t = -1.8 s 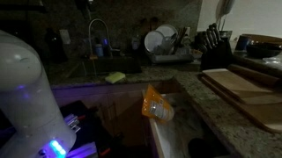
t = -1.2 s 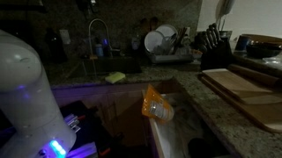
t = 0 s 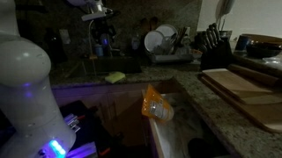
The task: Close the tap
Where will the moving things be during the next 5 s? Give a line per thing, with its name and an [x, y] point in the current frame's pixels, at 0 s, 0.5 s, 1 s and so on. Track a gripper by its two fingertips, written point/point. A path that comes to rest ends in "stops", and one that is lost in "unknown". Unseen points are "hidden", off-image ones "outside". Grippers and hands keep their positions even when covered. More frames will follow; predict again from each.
gripper: [114, 42]/[102, 44] [123, 48]/[112, 50] [123, 54]/[113, 55] [116, 43]/[107, 45] [122, 45]/[113, 46] [122, 46]/[113, 45] [122, 47]/[113, 46] [120, 47]/[111, 47] [120, 46]/[111, 47] [120, 45]/[111, 46] [123, 46]/[115, 45]

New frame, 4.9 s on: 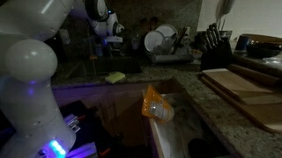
gripper: [122, 46]/[114, 46] [125, 46]/[116, 45] [120, 48]/[112, 47] [117, 46]/[109, 46] [117, 42]/[109, 42] [123, 40]/[114, 41] [127, 43]/[118, 44] [125, 44]/[116, 44] [121, 44]/[112, 44] stops

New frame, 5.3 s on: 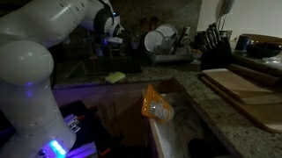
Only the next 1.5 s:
gripper: [119, 46]/[110, 44] [118, 44]/[109, 43] [118, 43]/[109, 40] [118, 41]/[109, 38]

